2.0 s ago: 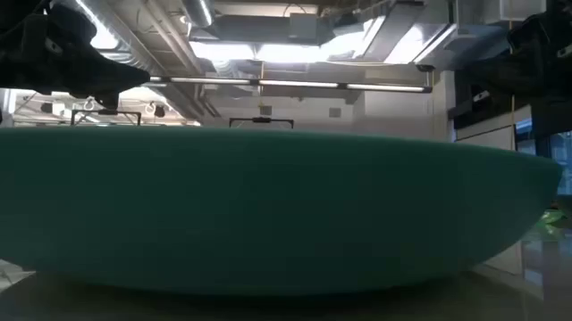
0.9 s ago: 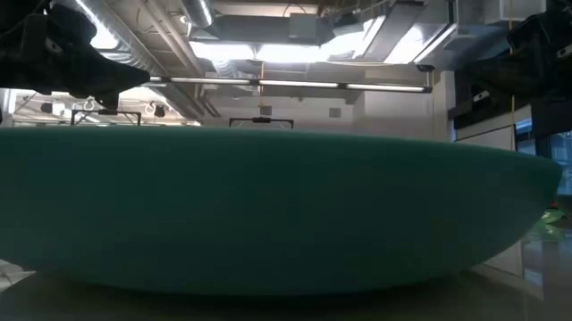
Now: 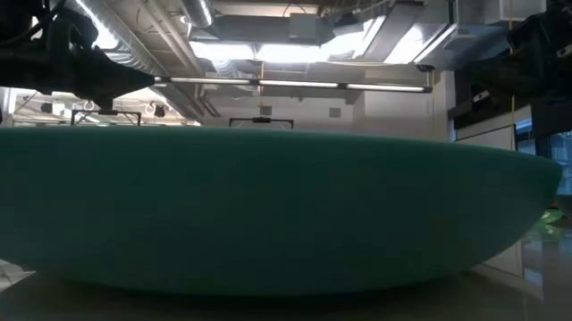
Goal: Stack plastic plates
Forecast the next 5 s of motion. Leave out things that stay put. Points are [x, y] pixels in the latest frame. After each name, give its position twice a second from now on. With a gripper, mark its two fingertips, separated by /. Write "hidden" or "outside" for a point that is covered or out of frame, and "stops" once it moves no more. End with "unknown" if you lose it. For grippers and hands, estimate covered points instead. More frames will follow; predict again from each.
teal plate: [270, 209] [270, 209] [270, 209] [270, 209] [270, 209] [267, 207] [270, 203] [298, 191] [326, 178] [368, 128] [290, 109]
robot's left gripper: [154, 80]/[154, 80] [150, 44]/[150, 44] [153, 48]/[153, 48] stops
robot's right gripper: [466, 70]/[466, 70] [454, 59]/[454, 59] [408, 52]/[408, 52] [354, 51]/[354, 51] [321, 71]/[320, 74] [360, 149]/[356, 160] [373, 183]/[372, 192] [375, 210]/[375, 216] [376, 208]/[376, 208] [350, 125]/[350, 125] [325, 108]/[325, 108]

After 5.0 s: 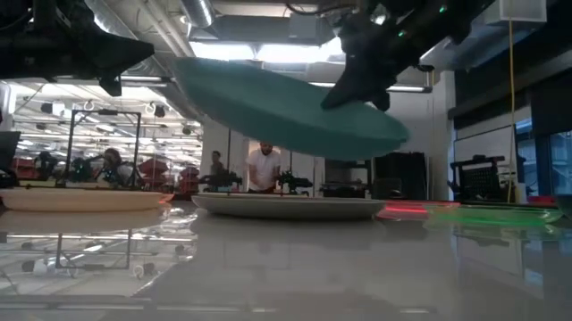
teal plate: [290, 109] [286, 169] [287, 181] [285, 190] stops
dark grey plate: [566, 204] [566, 204] [566, 204] [566, 204] [566, 204] [566, 204] [566, 204] [566, 204] [550, 172] [411, 61] [292, 112]
robot's right gripper: [325, 108]/[325, 108] [323, 154]/[323, 154] [326, 163]/[330, 165] [345, 141]/[349, 145] [492, 112]/[477, 125] outside outside outside [544, 160]/[544, 160] [395, 91]/[395, 91] [326, 116]/[326, 116]

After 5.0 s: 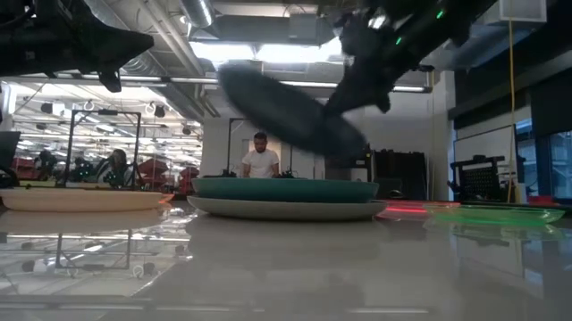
dark grey plate: [292, 112] [284, 164] [282, 176] [282, 179] [282, 178] [281, 176] hidden hidden hidden hidden hidden
magenta plate: hidden hidden hidden hidden hidden hidden hidden hidden hidden [52, 126] [163, 111]
robot's left gripper: [154, 42]/[154, 42] [154, 45]/[149, 36] [163, 68]/[155, 55] [174, 64]/[163, 49] [129, 62]/[111, 37] outside outside outside outside outside [162, 99]/[162, 98]
robot's right gripper: [326, 116]/[326, 116] [321, 164]/[321, 164] [315, 134]/[319, 141] [329, 90]/[320, 99] [366, 81]/[344, 93] [368, 80]/[348, 93] [362, 85]/[345, 95] [360, 87]/[344, 96] [360, 91]/[344, 99] [360, 91]/[344, 100] [362, 94]/[347, 104]

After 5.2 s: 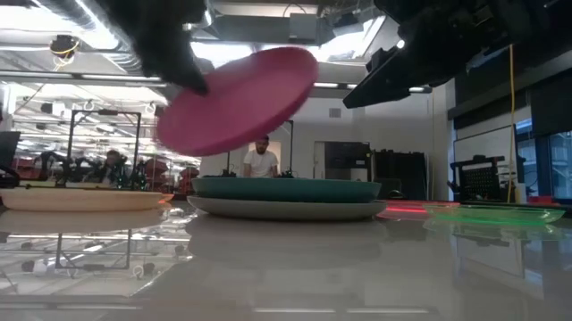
magenta plate: [237, 102] [265, 116] [272, 142] [277, 167] [279, 174] stops
peach plate: [80, 200] [80, 200] [80, 200] [80, 200] [80, 200] [80, 200] [85, 197] [108, 182] [163, 157] [241, 131] [269, 128]
robot's left gripper: [207, 93]/[207, 92] [226, 120]/[227, 120] [232, 138]/[233, 137] [226, 139]/[232, 134] [146, 139]/[143, 132] [99, 173]/[93, 173] [93, 202]/[88, 207] [92, 209]/[92, 209] [149, 145]/[149, 146] [245, 107]/[244, 107] [254, 129]/[254, 129]
robot's right gripper: [362, 95]/[348, 105] [355, 103]/[346, 111] [353, 104]/[346, 112] [357, 111]/[350, 118] stops

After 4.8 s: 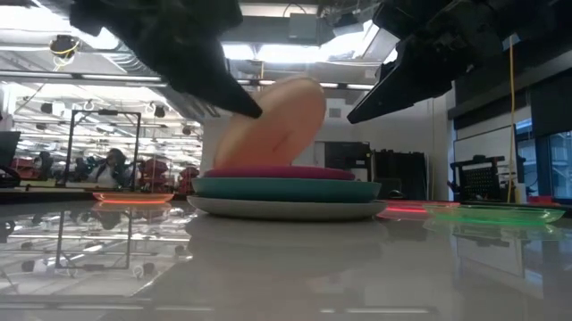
translucent green plate: [495, 215] [495, 215] [495, 215] [495, 215] [495, 215] [491, 214] [434, 183] [377, 152] [304, 136] [291, 159] [300, 165]
robot's left gripper: [260, 114]/[260, 114] [250, 136]/[248, 135] [247, 112]/[240, 107] [202, 111]/[192, 103] [196, 113]/[190, 106] stops
robot's right gripper: [359, 116]/[351, 121] [359, 116]/[351, 121] [374, 121]/[366, 126] [460, 165]/[452, 165] [473, 210]/[467, 202] [467, 222]/[466, 219] [460, 203]/[460, 203] [388, 138]/[388, 138] [316, 114]/[316, 114] [313, 159]/[313, 159] [319, 164]/[319, 164]

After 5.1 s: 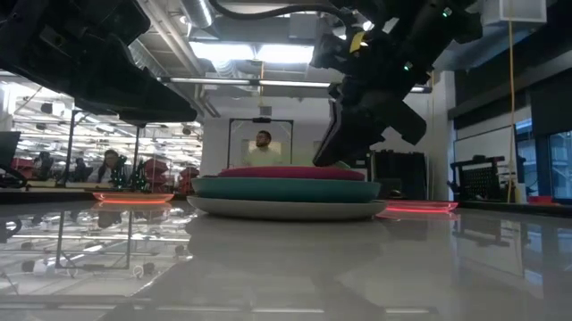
translucent pink plate: [416, 207] [416, 207] [416, 207] [416, 207] [414, 204] [400, 192] [380, 173] [334, 139] [305, 142] [300, 162] hidden
robot's right gripper: [319, 165]/[318, 164] [343, 133]/[338, 129] [388, 157]/[387, 153] [411, 200]/[413, 195] [418, 210]/[421, 207] [419, 208]/[419, 208] [375, 157]/[375, 157] [343, 114]/[343, 114] [318, 131]/[318, 131] [318, 153]/[317, 153] [330, 114]/[326, 117]

